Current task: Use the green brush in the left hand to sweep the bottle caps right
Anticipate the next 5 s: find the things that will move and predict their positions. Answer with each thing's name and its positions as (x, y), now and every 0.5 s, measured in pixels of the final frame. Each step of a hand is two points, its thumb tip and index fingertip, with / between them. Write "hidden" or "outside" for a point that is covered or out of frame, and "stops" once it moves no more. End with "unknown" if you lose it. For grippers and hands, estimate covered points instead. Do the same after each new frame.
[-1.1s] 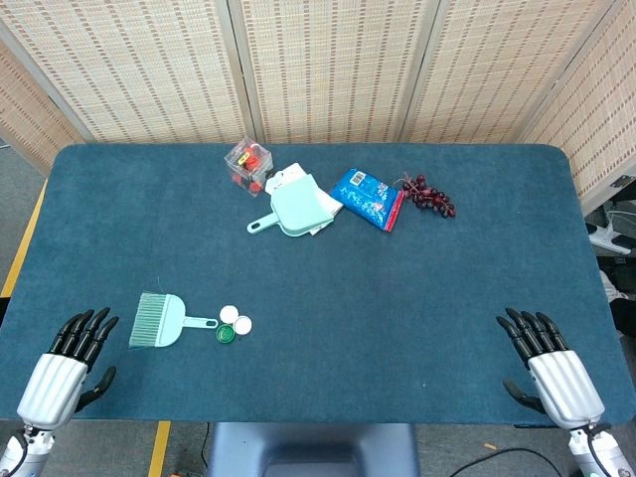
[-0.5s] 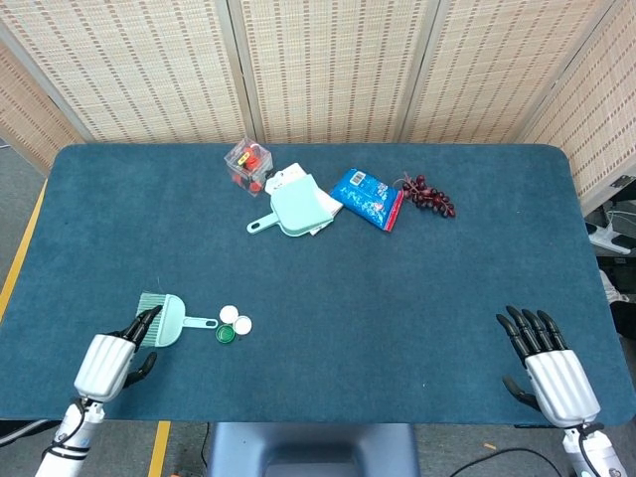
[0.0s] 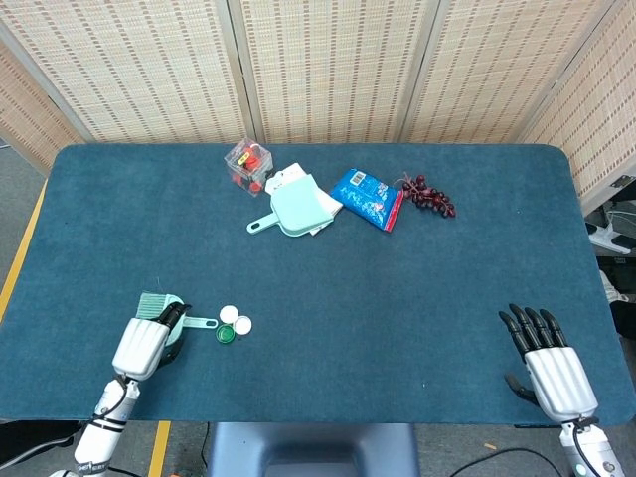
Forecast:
mint green brush: (168, 320) (168, 320) (168, 320) (166, 324) (180, 312) (192, 308) (207, 315) (245, 325) (272, 327) (233, 319) (173, 312)
white bottle cap: (229, 314) (229, 314) (229, 314) (229, 314) (229, 314) (229, 314) (229, 314) hidden hidden hidden (272, 313)
white bottle cap: (242, 325) (242, 325) (242, 325) (242, 325) (242, 325) (242, 325) (242, 325) hidden hidden hidden (278, 332)
green bottle cap: (226, 334) (226, 334) (226, 334) (226, 334) (226, 334) (226, 334) (226, 334) hidden hidden hidden (274, 351)
left robot hand: (182, 339)/(190, 306) (185, 333)/(193, 309) (197, 334)/(206, 309) (194, 333)/(203, 311) (201, 327)/(207, 304) (201, 317)/(203, 298) (217, 323)/(218, 304) (256, 334)/(259, 316) (285, 340)/(290, 323) (251, 335)/(258, 317) (199, 328)/(206, 303)

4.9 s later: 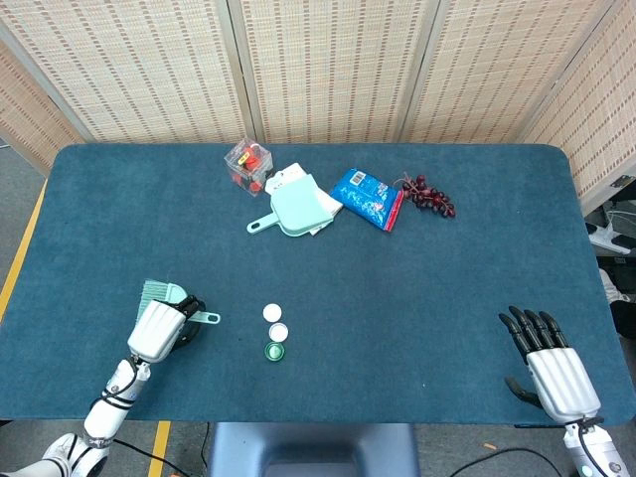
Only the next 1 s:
mint green brush: (172, 309) (179, 323) (179, 323)
left robot hand: (198, 326)/(205, 306) (202, 334)/(212, 288) (137, 354)/(136, 301)
right robot hand: (506, 379)/(499, 315) (507, 379)/(501, 314) (521, 373)/(519, 308)

